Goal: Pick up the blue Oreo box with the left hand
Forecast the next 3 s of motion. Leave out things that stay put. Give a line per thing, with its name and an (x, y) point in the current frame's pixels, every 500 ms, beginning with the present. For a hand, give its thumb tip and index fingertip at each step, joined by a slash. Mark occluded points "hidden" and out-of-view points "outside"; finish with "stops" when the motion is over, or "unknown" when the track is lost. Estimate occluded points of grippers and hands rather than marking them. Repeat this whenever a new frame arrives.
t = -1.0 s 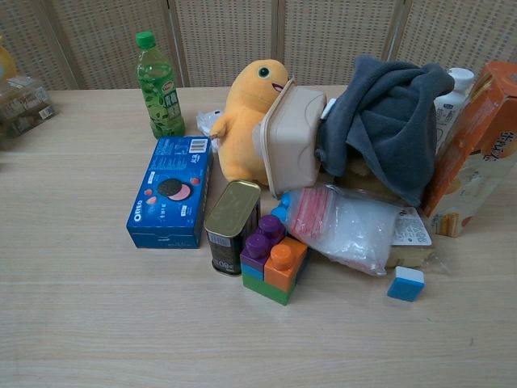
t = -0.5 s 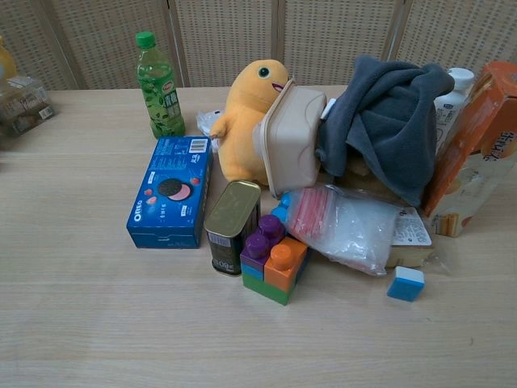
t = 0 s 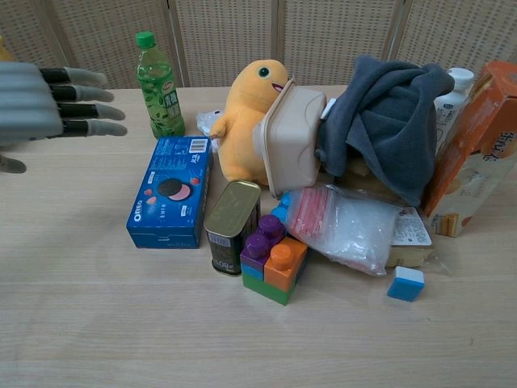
blue Oreo box: (171, 192) (171, 192) (177, 191) (176, 191) (172, 193) (168, 154) (142, 32)
yellow plush toy: (251, 123) (251, 123) (250, 124) (247, 126) (242, 131) (245, 128) (240, 133)
left robot hand: (24, 168)/(126, 130) (111, 178)/(204, 153) (135, 211)/(223, 195) (132, 216)/(219, 202) (136, 219)/(210, 207) (122, 181)/(208, 162) outside

